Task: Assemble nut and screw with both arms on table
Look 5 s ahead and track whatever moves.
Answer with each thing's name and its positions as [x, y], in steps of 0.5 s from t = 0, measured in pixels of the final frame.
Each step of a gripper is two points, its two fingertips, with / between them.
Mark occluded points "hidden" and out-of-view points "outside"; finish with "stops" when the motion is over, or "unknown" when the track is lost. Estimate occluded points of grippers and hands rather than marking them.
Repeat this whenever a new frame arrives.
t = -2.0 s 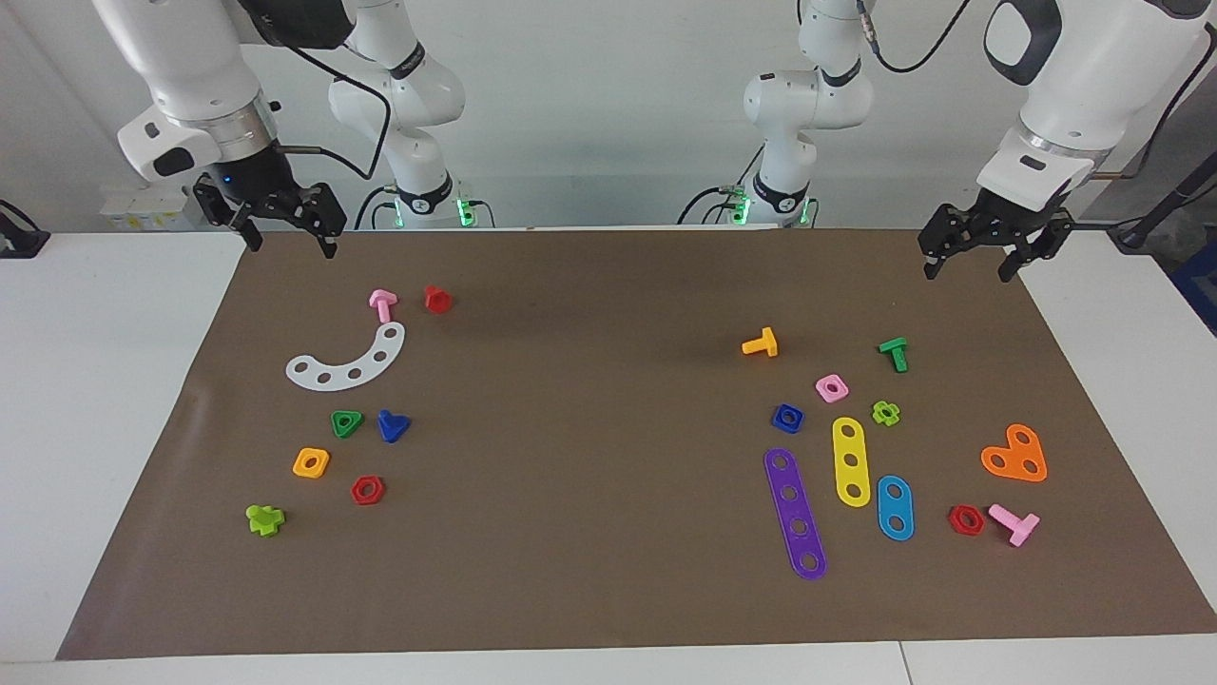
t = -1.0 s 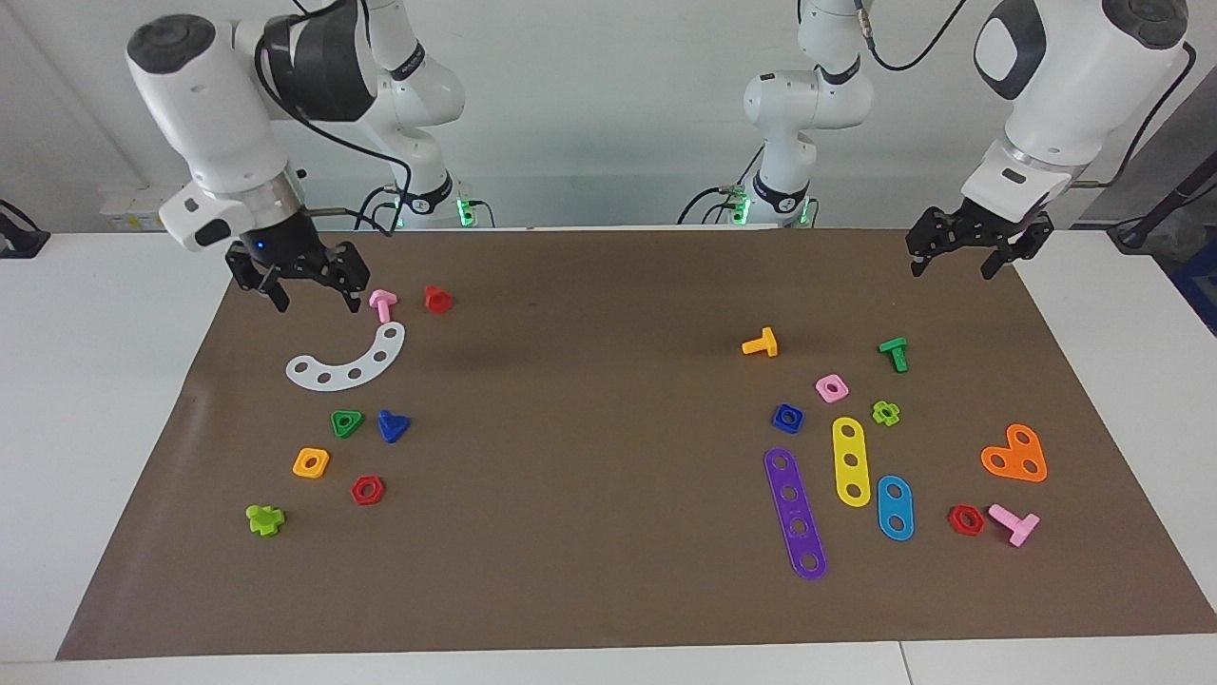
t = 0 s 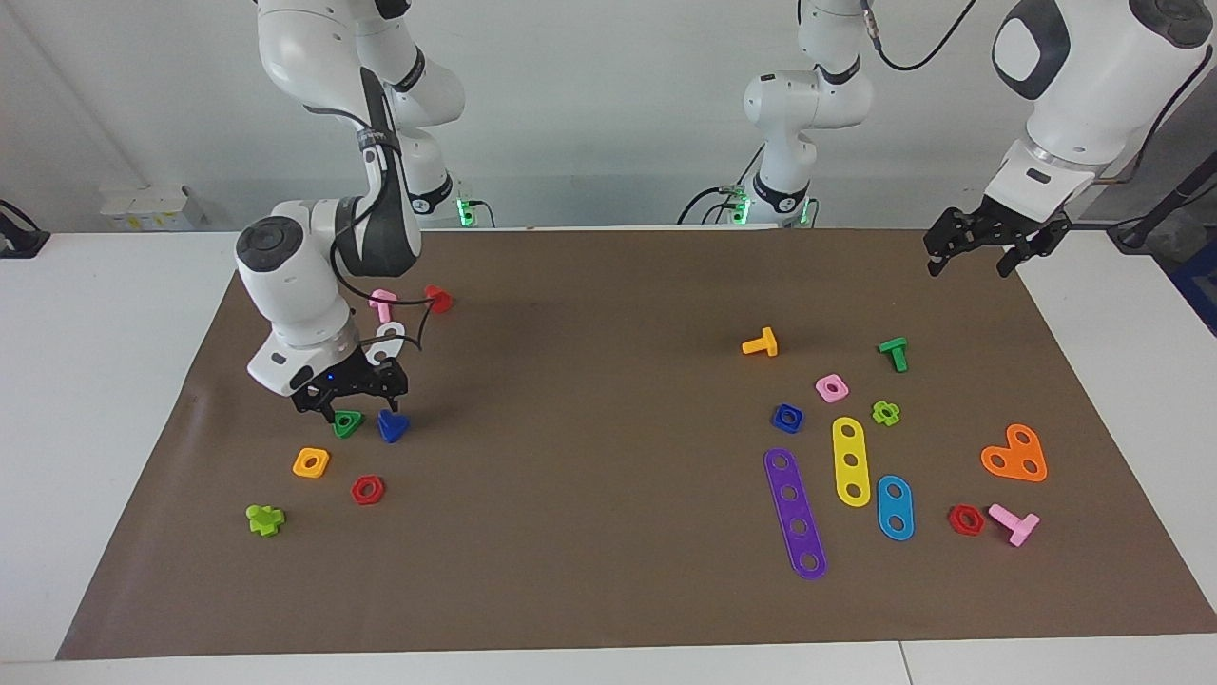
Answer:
blue triangular-head screw: [394, 426] [394, 426] [394, 426] [392, 426] [391, 426] [442, 413] [525, 400] [590, 400] [621, 404] [624, 411] [624, 415]
robot's left gripper: [938, 269]/[1003, 269] [938, 269]/[1003, 269] [938, 269]/[1003, 269] [938, 269]/[1003, 269] [938, 269]/[1003, 269] [938, 269]/[1003, 269] [938, 269]/[1003, 269] [938, 269]/[1003, 269] [932, 270]/[997, 270] [918, 272]/[985, 275] [868, 300]/[932, 309]
robot's right gripper: [351, 428]/[404, 418] [371, 430]/[402, 424] [371, 429]/[400, 423] [374, 427]/[399, 422] [381, 426]/[393, 424] [404, 404]/[417, 401] [540, 396]/[552, 394] [608, 395]/[619, 392] [605, 408]/[613, 402] [618, 415]/[626, 409] [604, 418]/[637, 395]

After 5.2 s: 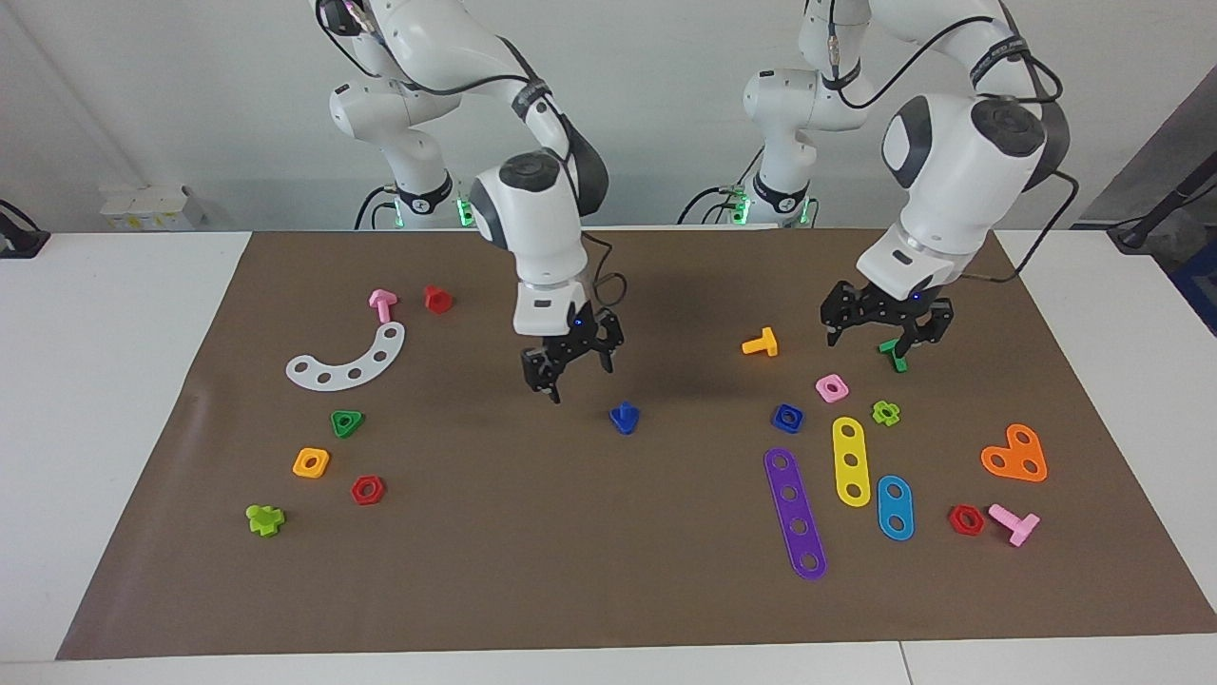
blue square nut: [787, 419] [787, 419] [787, 419] [787, 419] [787, 419] [787, 419] [786, 419] [785, 418] [784, 417] [778, 417] [744, 409]
robot's left gripper: [837, 340]/[899, 350] [802, 384]/[860, 395] [777, 408]/[829, 422] [772, 409]/[820, 425] [765, 407]/[809, 424] [764, 405]/[804, 422] [765, 405]/[802, 421] [769, 406]/[799, 421] [773, 409]/[797, 420] [773, 412]/[798, 421] [730, 403]/[756, 406]
robot's right gripper: [556, 400]/[604, 373] [374, 353]/[442, 339] [248, 273]/[314, 281] [255, 252]/[320, 261] [247, 241]/[314, 249] [237, 239]/[305, 247] [239, 240]/[307, 248] [239, 242]/[307, 250] [239, 241]/[307, 250] [236, 242]/[303, 250] [231, 243]/[297, 252]

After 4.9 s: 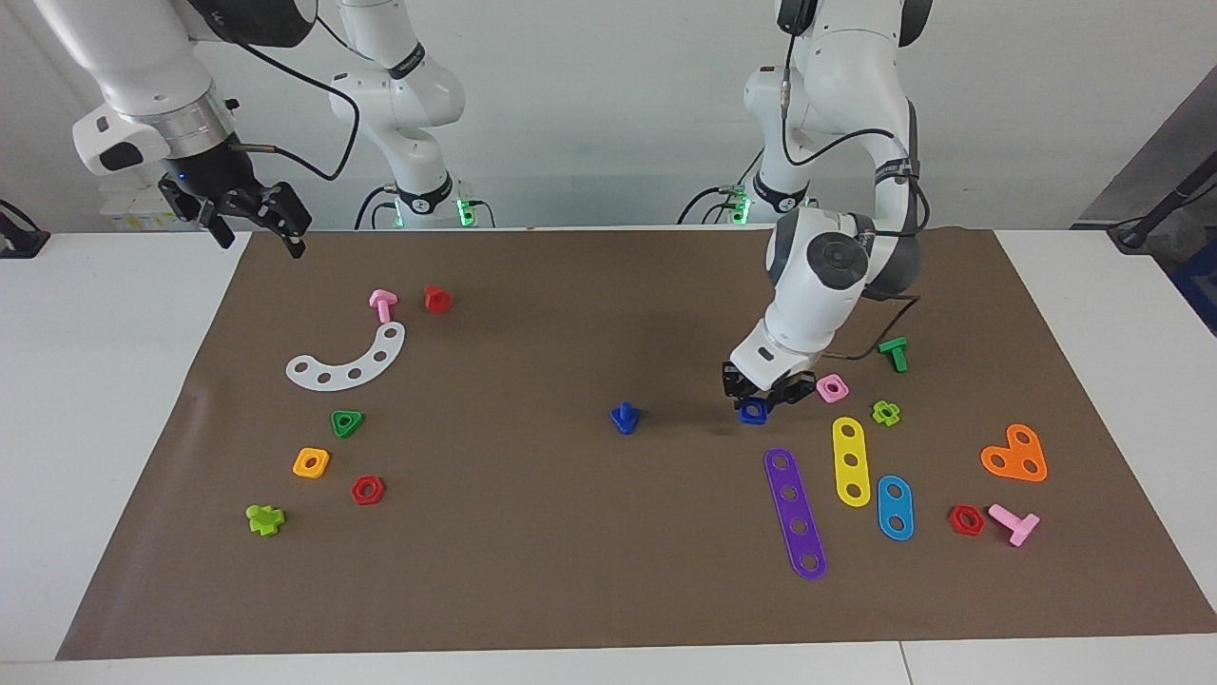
blue square nut: [753, 411] [694, 397] [655, 394] [631, 400] [628, 400] [625, 401] [624, 402] [623, 403] [622, 406] stops
robot's left gripper: [741, 405]/[767, 408] [672, 391]/[698, 390] [632, 394]/[658, 393] [617, 397]/[643, 396] [613, 397]/[639, 396] [609, 398]/[635, 398] [609, 399]/[634, 398] [610, 399]/[636, 398] [608, 403]/[634, 402] [605, 406]/[634, 405] [597, 404]/[639, 403]

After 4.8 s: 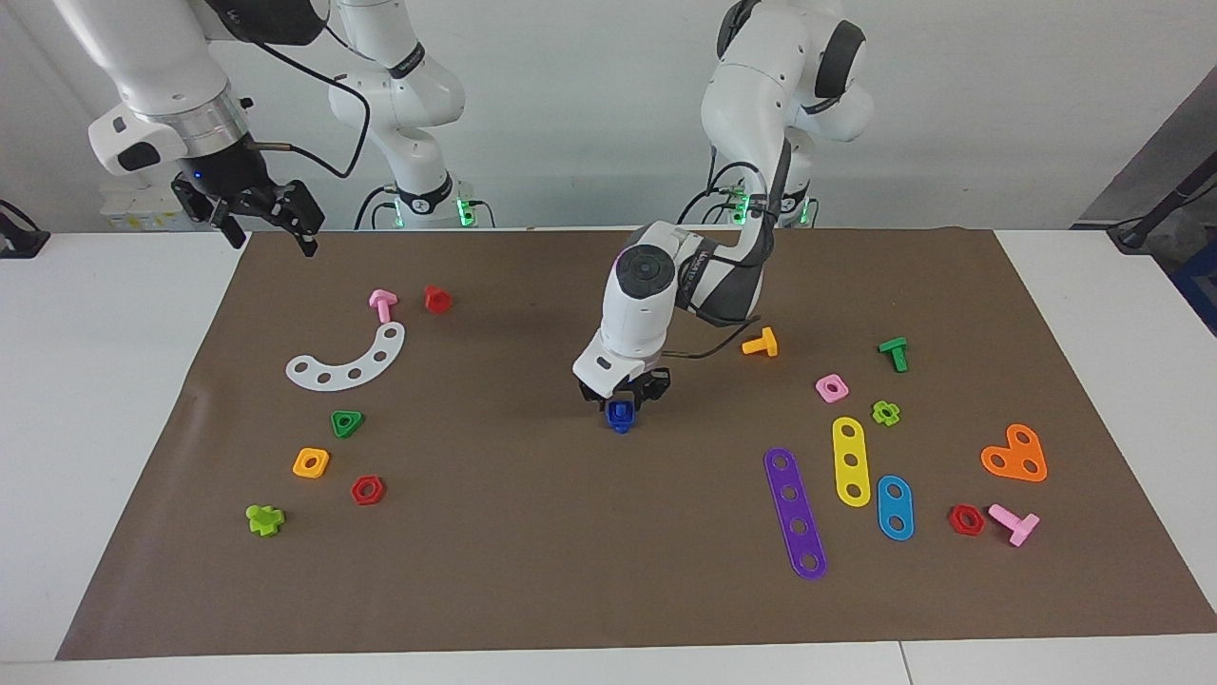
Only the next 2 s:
robot's left gripper: [599, 405]/[637, 404] [606, 403]/[648, 401] [724, 387]/[771, 382] [901, 332]/[951, 333] [937, 266]/[992, 266]

